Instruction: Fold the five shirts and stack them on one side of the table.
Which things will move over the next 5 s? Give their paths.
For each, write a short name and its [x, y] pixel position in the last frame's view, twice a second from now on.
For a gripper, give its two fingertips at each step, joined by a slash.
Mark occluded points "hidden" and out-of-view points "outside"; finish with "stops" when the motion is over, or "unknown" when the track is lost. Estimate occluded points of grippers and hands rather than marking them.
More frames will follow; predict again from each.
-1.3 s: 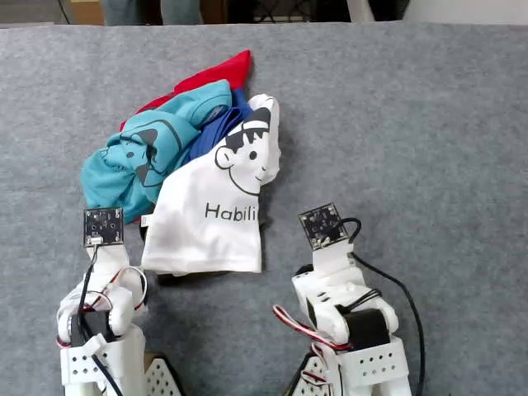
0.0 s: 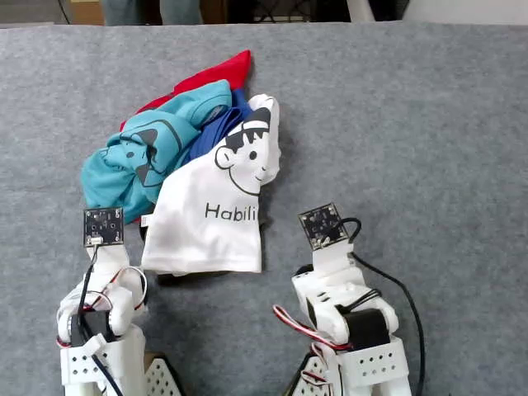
white printed shirt: [219, 198] [219, 198] [219, 198] [219, 198] [219, 198] [219, 198] [219, 197] [219, 196] [238, 172] [339, 168] [343, 215]
dark olive shirt: [206, 227] [206, 227] [206, 227] [206, 227] [206, 227] [206, 227] [206, 227] [206, 227] [219, 216] [320, 191] [323, 222]
right gripper: [312, 269]/[318, 266] [309, 257]/[316, 255] [305, 244]/[314, 243] [302, 232]/[312, 231] [266, 210]/[282, 207] [237, 191]/[256, 187] [236, 184]/[250, 179] [235, 176]/[243, 172] [257, 145]/[263, 142] [356, 144]/[363, 142] [343, 204]/[366, 199]

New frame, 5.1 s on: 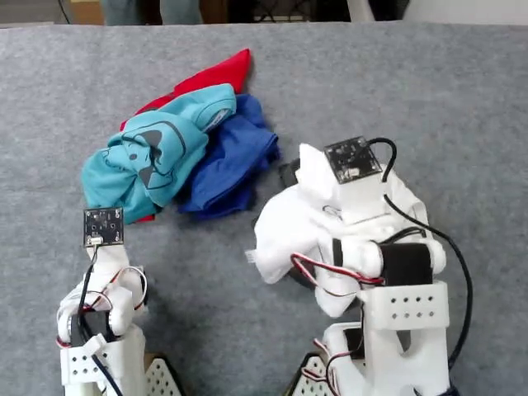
white printed shirt: [338, 227] [326, 227] [313, 227] [314, 218] [365, 173] [396, 174] [411, 205] [427, 236] stops
dark olive shirt: [318, 231] [314, 233] [311, 235] stops
left gripper: [122, 276]/[129, 276] [122, 276]/[129, 276] [122, 276]/[129, 276] [122, 276]/[129, 276] [122, 276]/[129, 276] [124, 275]/[130, 275] [126, 272]/[133, 272] [129, 270]/[135, 270] [122, 216]/[130, 216] [200, 190]/[210, 193] [244, 189]/[251, 191]
right gripper: [334, 219]/[361, 213] [323, 209]/[343, 204] [312, 199]/[325, 195] [323, 180]/[329, 177] [417, 122]/[425, 121] [444, 124]/[451, 124] [424, 165]/[431, 166] [404, 206]/[411, 207] [401, 233]/[408, 233] stops

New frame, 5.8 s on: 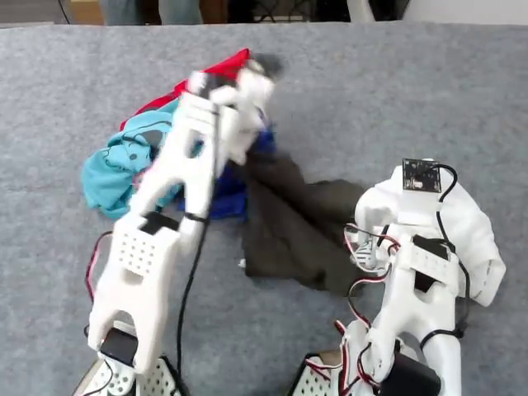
white printed shirt: [431, 235] [431, 235] [431, 235] [431, 235] [431, 235] [431, 235] [431, 235] [431, 235] [424, 234] [399, 232] [360, 233]
dark olive shirt: [297, 224] [207, 145] [172, 158] [173, 161] [161, 162] [148, 163] [114, 164] [41, 173] [40, 189] [41, 194] [41, 194]
turquoise printed shirt: [152, 153] [151, 153] [148, 152] [146, 151] [135, 147] [124, 142] [88, 133] [6, 124] [7, 143] [12, 153] [12, 153]
royal blue shirt: [228, 158] hidden [221, 150] [218, 149] [203, 145] [187, 140] [145, 134] [54, 128] hidden [58, 161] [58, 161]
red shirt: [183, 120] [183, 120] [183, 120] [182, 119] [175, 115] [169, 112] [137, 107] [45, 107] [25, 114] stops
left gripper: [236, 157]/[243, 159] [95, 79]/[108, 80] [47, 131]/[83, 138] [151, 112]/[189, 113] [144, 116]/[171, 117] [136, 120]/[153, 122] [99, 126]/[107, 127] [2, 143]/[11, 140] [0, 158]/[10, 155] outside outside
right gripper: [401, 236]/[408, 237] [401, 236]/[408, 237] [401, 236]/[408, 237] [401, 236]/[408, 237] [401, 236]/[408, 237] [401, 236]/[408, 237] [401, 236]/[408, 237] [401, 236]/[408, 237] [391, 235]/[397, 235] [381, 237]/[387, 236] [393, 247]/[401, 245]

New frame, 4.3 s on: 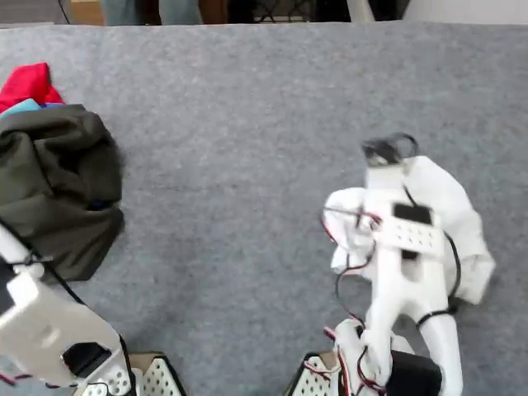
white printed shirt: [414, 232] [376, 233] [337, 234] [299, 235] stops
left gripper: outside outside outside [111, 243]/[171, 250] [116, 229]/[185, 228] [119, 233]/[193, 236] [123, 235]/[212, 229] [123, 251]/[222, 242] [124, 271]/[224, 245] [125, 272]/[224, 238] [116, 264]/[214, 235]
right gripper: [375, 233]/[382, 233] [388, 243]/[395, 241] [401, 254]/[409, 250] [414, 264]/[422, 259] [396, 257]/[416, 231] [356, 265]/[384, 193] [335, 275]/[373, 157] [331, 280]/[377, 144] [324, 287]/[369, 181] [312, 269]/[348, 212] [306, 245]/[325, 224]

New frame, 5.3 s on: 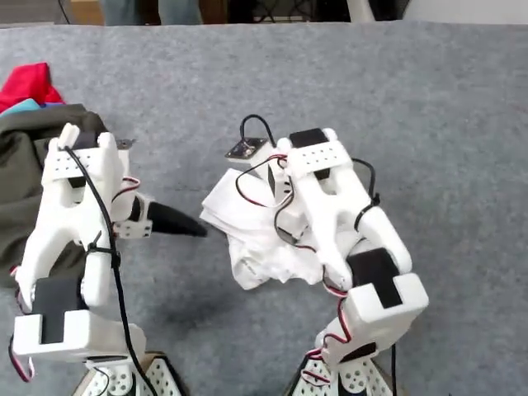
white printed shirt: [299, 235] [297, 226] [329, 222] [358, 225] [361, 244] [361, 244] [361, 244] [353, 232] [332, 212] [293, 229] [246, 233]
left gripper: [107, 260]/[206, 233] [120, 263]/[148, 259] [169, 238]/[181, 241] [240, 199]/[249, 205] [299, 179]/[317, 186] [309, 199]/[328, 207] [318, 219]/[333, 227] [294, 203]/[300, 207] [236, 156]/[243, 159] [143, 185]/[149, 187] [101, 162]/[107, 163]
right gripper: [305, 235]/[312, 231] [343, 197]/[350, 194] [388, 227]/[395, 226] [413, 276]/[420, 278] [412, 291]/[418, 294] [412, 291]/[418, 294] [412, 291]/[418, 294] [421, 282]/[428, 285] [445, 260]/[451, 262] [439, 258]/[446, 261] [448, 252]/[458, 256]

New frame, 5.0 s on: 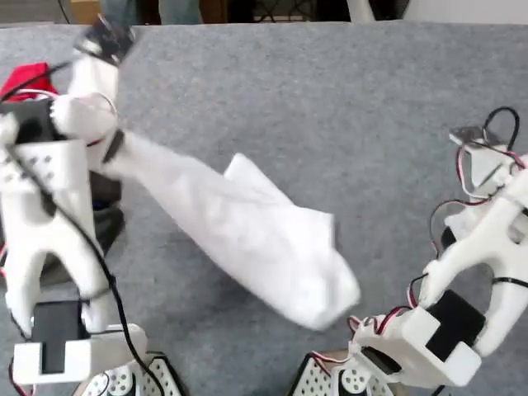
white printed shirt: [246, 233] [99, 210] [146, 225] [192, 240] [229, 252] [227, 248] [187, 230] [153, 222] [155, 227] stops
left gripper: [101, 162]/[107, 163] [148, 136]/[157, 139] [156, 160]/[181, 161] [163, 183]/[205, 183] [170, 211]/[209, 210] [161, 222]/[168, 224] [116, 191]/[123, 192] [78, 188]/[85, 188] [83, 211]/[90, 211] [88, 219]/[94, 219] [89, 220]/[95, 220]
right gripper: [448, 252]/[458, 256] [434, 233]/[446, 235] [417, 238]/[431, 239] [401, 243]/[416, 243] [380, 248]/[398, 247] [364, 241]/[384, 239] [367, 224]/[386, 223] [358, 213]/[377, 210] [316, 220]/[335, 214] [303, 223]/[322, 216] [294, 225]/[313, 219]

